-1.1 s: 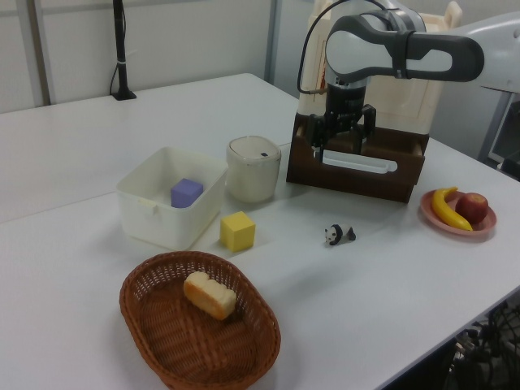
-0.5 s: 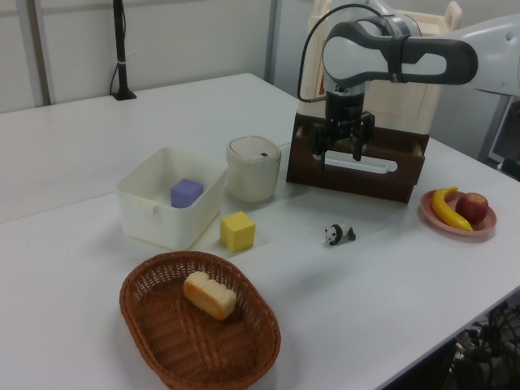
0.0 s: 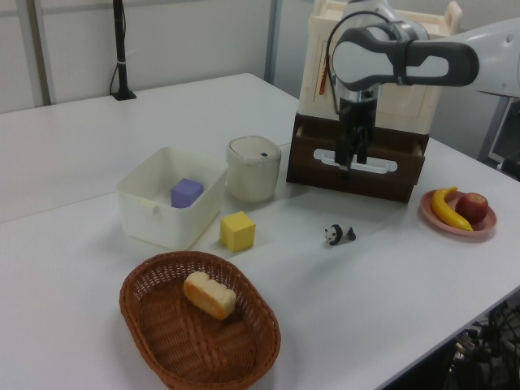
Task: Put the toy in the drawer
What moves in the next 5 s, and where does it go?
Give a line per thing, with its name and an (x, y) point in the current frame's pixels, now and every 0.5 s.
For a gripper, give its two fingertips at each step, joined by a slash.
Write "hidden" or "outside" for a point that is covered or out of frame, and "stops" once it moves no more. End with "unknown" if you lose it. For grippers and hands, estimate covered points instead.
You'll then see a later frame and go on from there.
panda toy: (340, 234) (340, 234) (340, 234) (339, 229) (344, 179) (354, 148) (362, 135) (352, 145) stops
black robot gripper: (346, 179)/(362, 163) (353, 203)/(352, 181) (344, 234)/(336, 216) (336, 235)/(333, 224) (341, 187)/(340, 175) (351, 156)/(351, 145) (359, 142)/(361, 132) (350, 152)/(354, 140) (330, 155)/(345, 140) (318, 154)/(349, 144) (323, 152)/(358, 145)

